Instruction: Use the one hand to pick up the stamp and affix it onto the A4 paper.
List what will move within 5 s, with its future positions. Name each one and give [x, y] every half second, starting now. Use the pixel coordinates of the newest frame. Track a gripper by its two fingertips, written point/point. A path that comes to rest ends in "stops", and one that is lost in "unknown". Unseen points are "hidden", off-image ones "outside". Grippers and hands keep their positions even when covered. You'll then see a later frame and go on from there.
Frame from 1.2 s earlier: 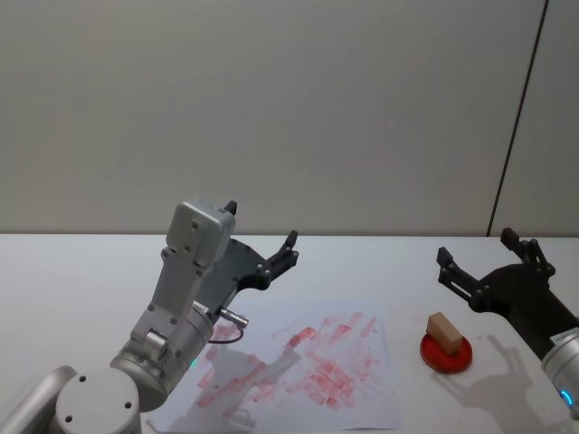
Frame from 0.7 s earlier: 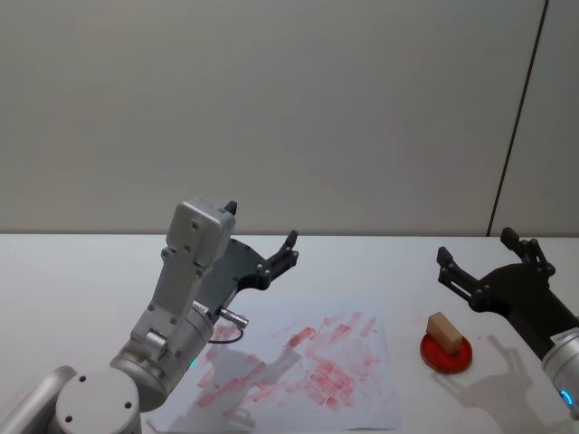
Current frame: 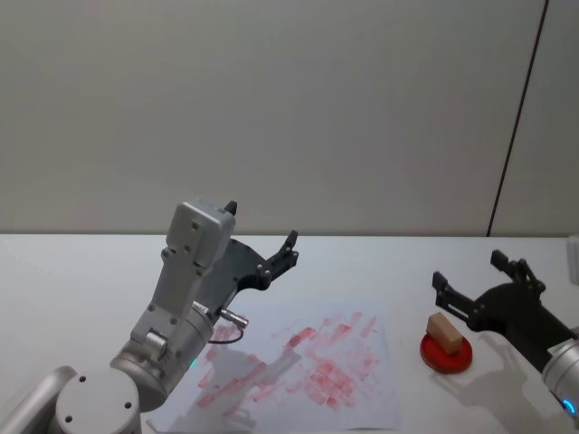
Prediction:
wooden block stamp: [444, 333] [444, 333] [444, 333] [443, 331] [443, 330] [426, 317] [396, 310] [370, 323] [362, 335] [360, 340] [361, 340]
robot's right gripper: [438, 275]/[493, 253] [432, 310]/[482, 286] [429, 330]/[477, 307] [429, 336]/[464, 319] [439, 335]/[452, 329] [431, 318]/[441, 312] [392, 311]/[402, 305] [365, 329]/[375, 322] [358, 339]/[368, 332] [356, 346]/[366, 339] [357, 350]/[366, 342]

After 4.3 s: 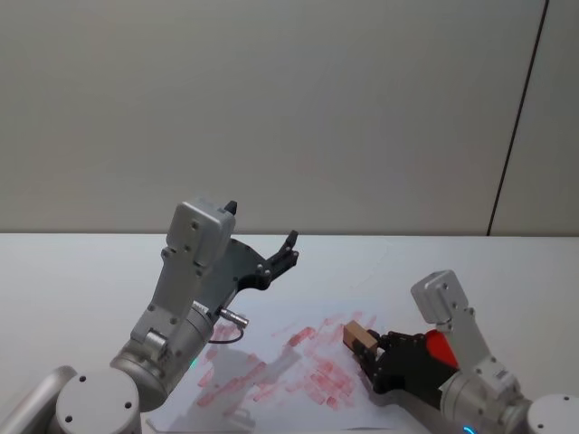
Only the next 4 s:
wooden block stamp: [360, 340] [361, 340] [361, 340] [375, 284] [407, 286] [425, 311] [433, 329] [435, 333] [436, 333]
robot's right gripper: [357, 344]/[366, 336] [357, 349]/[366, 341] [358, 343]/[367, 336] [373, 288]/[383, 282] [406, 291]/[416, 285] [423, 316]/[434, 310] [431, 334]/[441, 328] [429, 343]/[445, 333] [415, 329]/[454, 306]

